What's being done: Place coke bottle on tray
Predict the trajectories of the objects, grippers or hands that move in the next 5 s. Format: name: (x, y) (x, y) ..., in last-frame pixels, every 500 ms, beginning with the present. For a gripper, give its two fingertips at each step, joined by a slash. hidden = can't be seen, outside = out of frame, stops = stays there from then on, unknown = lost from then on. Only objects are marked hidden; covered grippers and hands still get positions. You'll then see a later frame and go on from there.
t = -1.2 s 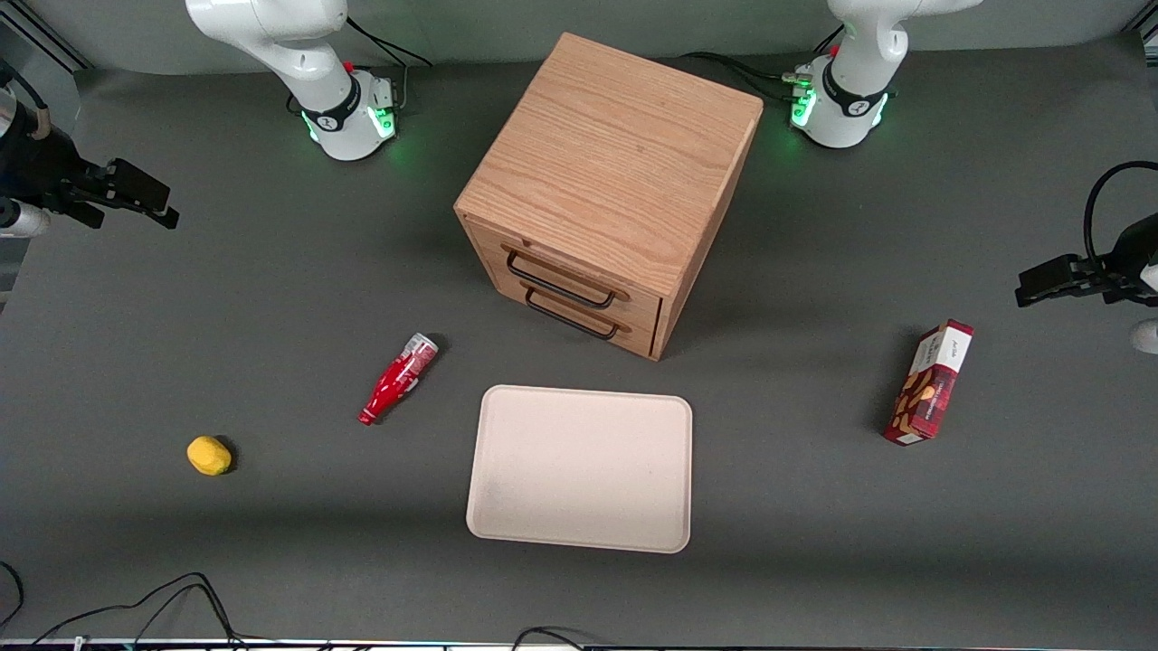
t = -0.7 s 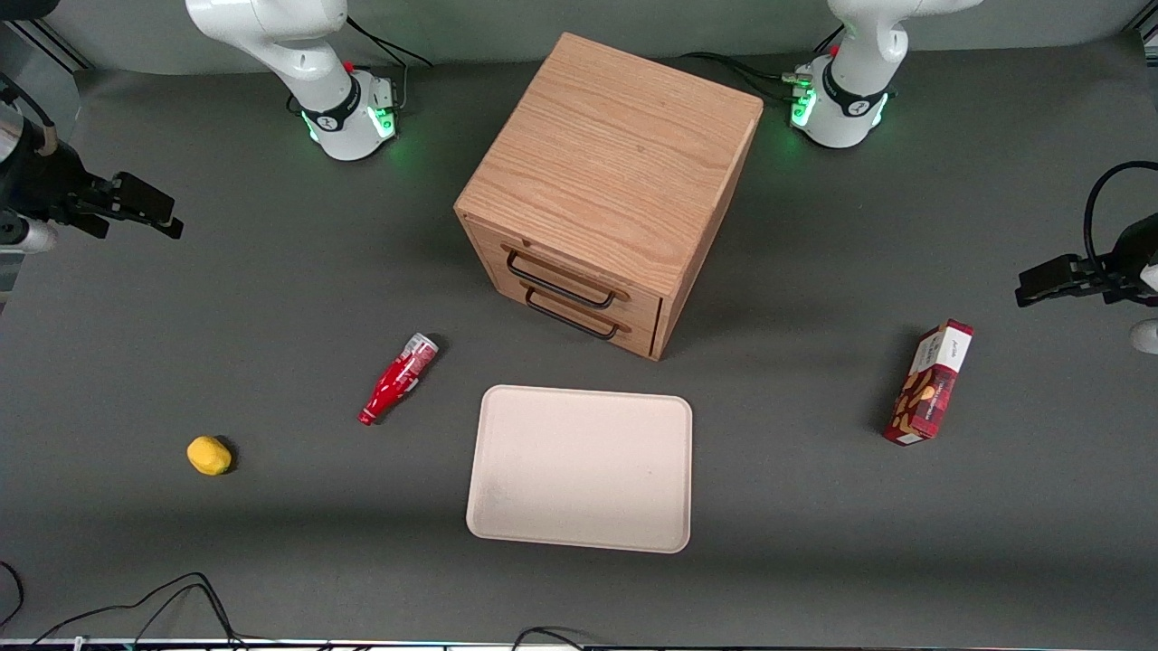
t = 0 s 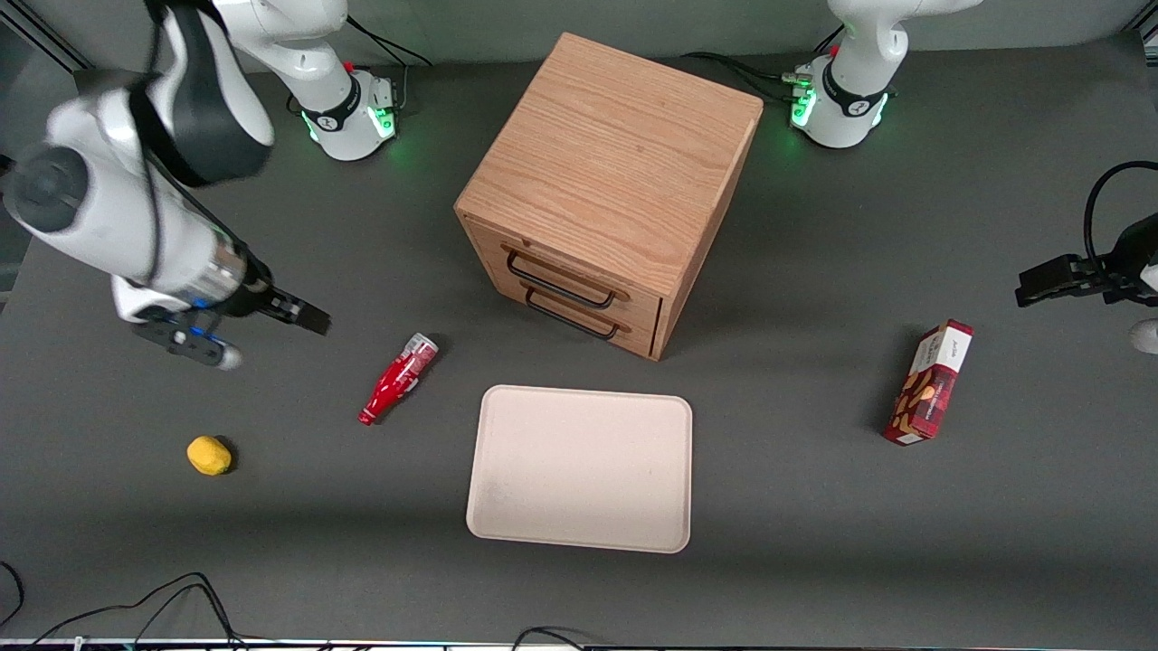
red coke bottle: (400, 376) (400, 376) (400, 376) (400, 376) (394, 384) (361, 405) (370, 430) (440, 451) (487, 469) (503, 472) (504, 472)
gripper: (275, 308)/(325, 328) (353, 334)/(390, 362) (384, 354)/(414, 383) (394, 358)/(423, 384) (402, 367)/(419, 383) (370, 391)/(391, 407) (324, 409)/(354, 422) (440, 437)/(472, 440) (476, 457)/(505, 456) (493, 460)/(520, 459) (484, 463)/(530, 462)

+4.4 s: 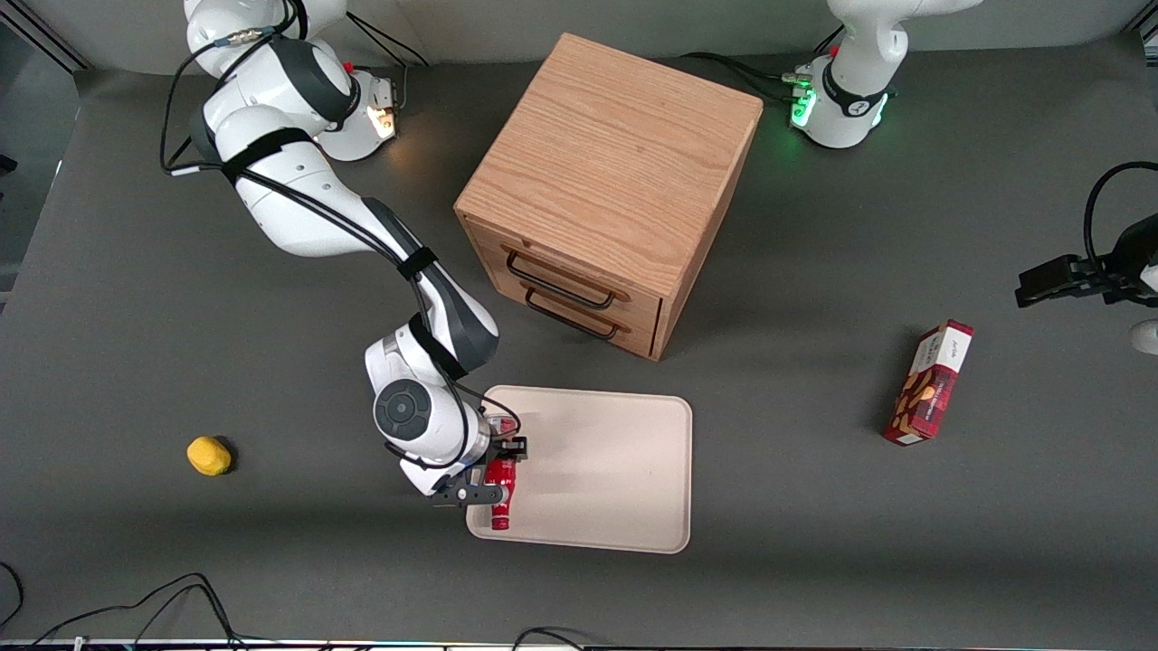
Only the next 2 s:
gripper: (491, 458)/(519, 457) (487, 462)/(528, 461) (437, 465)/(489, 466) (261, 422)/(321, 425) (159, 310)/(221, 315)

